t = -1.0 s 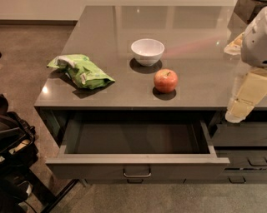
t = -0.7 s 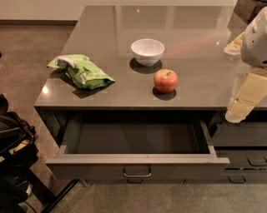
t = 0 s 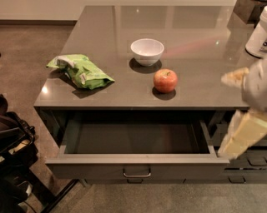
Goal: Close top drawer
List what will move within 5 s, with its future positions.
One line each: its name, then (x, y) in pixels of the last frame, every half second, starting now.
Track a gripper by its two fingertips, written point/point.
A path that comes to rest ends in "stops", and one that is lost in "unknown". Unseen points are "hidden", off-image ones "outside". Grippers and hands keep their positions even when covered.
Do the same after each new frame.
gray drawer with metal handle: (137, 146) (137, 146) (137, 146) (137, 146) (137, 146) (137, 146) (137, 146) (139, 141) (137, 134) (137, 132) (136, 130)
robot gripper: (223, 79)/(224, 156) (212, 114)/(203, 183) (194, 140)/(179, 191) (188, 153)/(181, 173) (184, 161)/(184, 164) (182, 169)/(181, 172) (179, 173)/(178, 176) (176, 166)/(176, 168) (174, 156)/(174, 158) (170, 140)/(169, 143) (168, 136)/(168, 139)

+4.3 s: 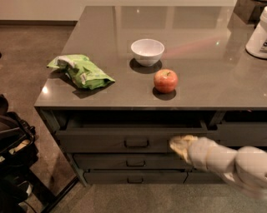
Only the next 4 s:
robot gripper: (171, 141)/(170, 144) (169, 137)/(168, 140) (167, 134)/(166, 137) (168, 135)/(167, 138) (174, 145)/(173, 147) (180, 154)/(179, 157) (181, 157)/(180, 160) (187, 153)/(177, 165) (205, 140)/(168, 182)

